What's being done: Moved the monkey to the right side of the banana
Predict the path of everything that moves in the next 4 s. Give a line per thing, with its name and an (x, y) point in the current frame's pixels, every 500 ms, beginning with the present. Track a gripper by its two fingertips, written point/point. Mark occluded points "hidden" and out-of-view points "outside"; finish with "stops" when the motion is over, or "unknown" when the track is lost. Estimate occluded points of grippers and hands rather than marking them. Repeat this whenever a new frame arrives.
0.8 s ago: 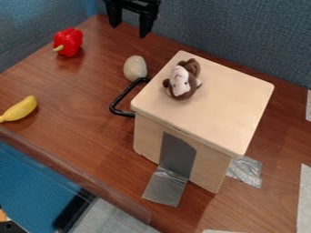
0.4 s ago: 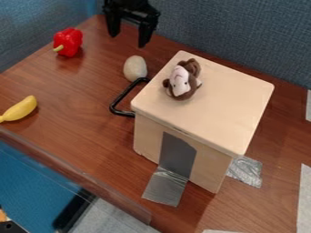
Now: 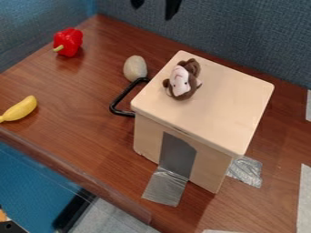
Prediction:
brown and white plush monkey: (183, 80) (183, 80) (182, 80) (183, 82) (168, 80) (110, 76) (77, 94) (57, 116) (57, 126)
black robot gripper: (137, 9)/(168, 20) (167, 24)/(200, 40) (171, 52)/(202, 72) (179, 73)/(202, 90) (172, 79)/(185, 89) (118, 76)/(129, 83) (84, 94)/(93, 101) (61, 114)/(70, 122) (56, 122)/(69, 132)

